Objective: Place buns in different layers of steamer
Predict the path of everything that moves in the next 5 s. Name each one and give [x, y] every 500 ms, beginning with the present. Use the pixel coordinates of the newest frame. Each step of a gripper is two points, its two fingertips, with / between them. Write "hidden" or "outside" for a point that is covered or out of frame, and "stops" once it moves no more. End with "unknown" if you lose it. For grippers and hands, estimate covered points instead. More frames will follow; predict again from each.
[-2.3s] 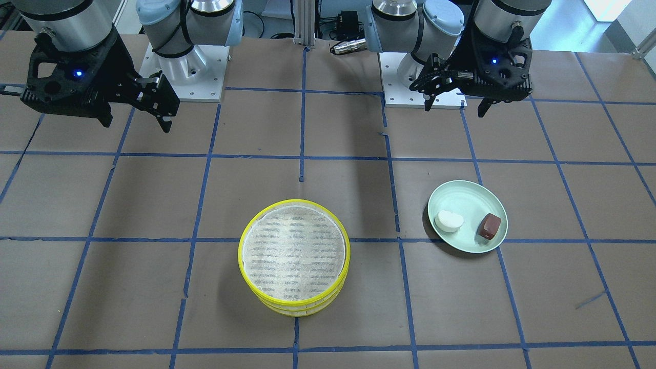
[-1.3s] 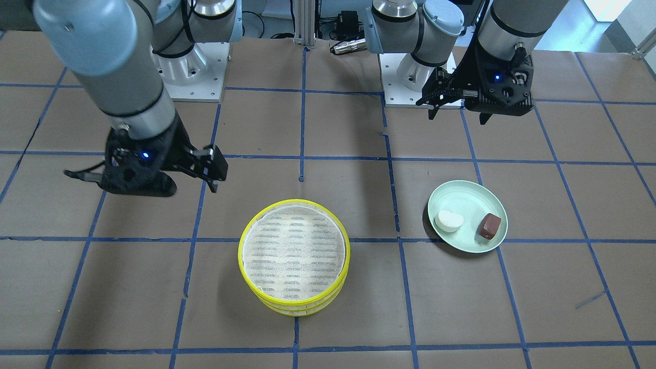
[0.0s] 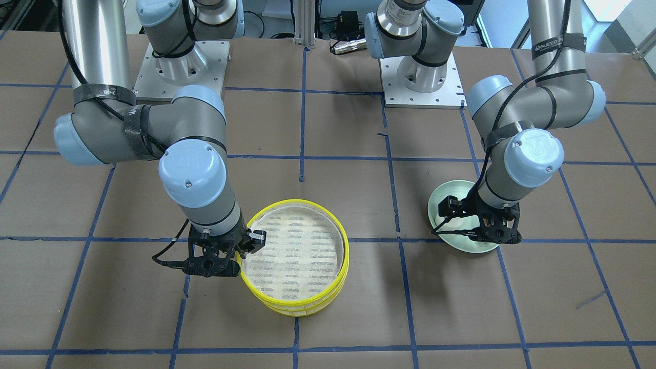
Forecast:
yellow-rimmed steamer layer: [294, 255] [258, 238] [188, 233] [152, 234] [138, 234] [138, 234] [167, 238] [199, 242] [240, 250] [285, 259] [301, 256]
white bun: [449, 220] [449, 220] [449, 220] [424, 219] [389, 219] [328, 229] [312, 255] [300, 283] hidden hidden hidden
robot's left gripper: [486, 221]/[447, 219] [477, 224]/[440, 222] [463, 223]/[442, 224] [459, 225]/[454, 225] [393, 220]/[389, 220] [327, 235]/[323, 235] [328, 235]/[302, 238] [388, 240]/[345, 237] [468, 226]/[428, 218] [509, 220]/[472, 212] [511, 225]/[476, 218]
robot's right gripper: [245, 254]/[231, 253] [222, 237]/[218, 237] [130, 230]/[126, 229] [79, 230]/[75, 230] [78, 231]/[74, 231] [79, 230]/[75, 230] [78, 229]/[74, 228] [120, 229]/[116, 228] [217, 237]/[213, 236] [246, 244]/[243, 243] [253, 236]/[249, 235]

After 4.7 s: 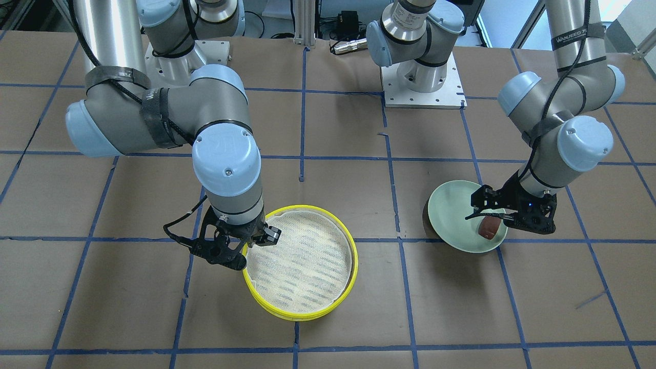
brown bun: [490, 225] [490, 225] [493, 224] [498, 222] [471, 219] [424, 215] [403, 213] [398, 213] stops
robot's left gripper: [512, 220]/[476, 212] [508, 227]/[475, 220] [501, 229]/[482, 226] [504, 226]/[500, 226] [490, 211]/[487, 210] [431, 209]/[428, 209] [399, 212]/[396, 212] stops
robot's right gripper: [250, 242]/[246, 241] [252, 233]/[248, 232] [249, 230]/[245, 229] [247, 235]/[244, 234] [247, 235]/[244, 234] [247, 235]/[244, 234] [247, 235]/[244, 234] [246, 236]/[242, 235] [247, 237]/[243, 236] [248, 237]/[242, 236] [250, 237]/[235, 233]

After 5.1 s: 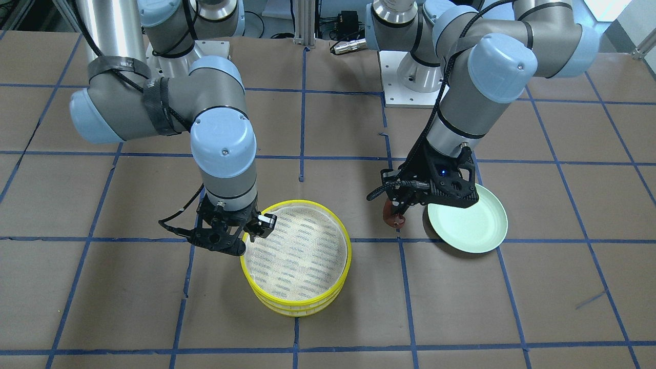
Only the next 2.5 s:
brown bun: [394, 213] [354, 215] [317, 224] [282, 241] [269, 248] [269, 248]
robot's left gripper: [397, 213]/[393, 212] [364, 206]/[360, 205] [323, 221]/[317, 221] [328, 226]/[297, 225] [361, 209]/[315, 205] [443, 142]/[395, 134]
robot's right gripper: [251, 237]/[229, 231] [213, 209]/[165, 200] [172, 142]/[117, 139] [175, 134]/[120, 132] stops

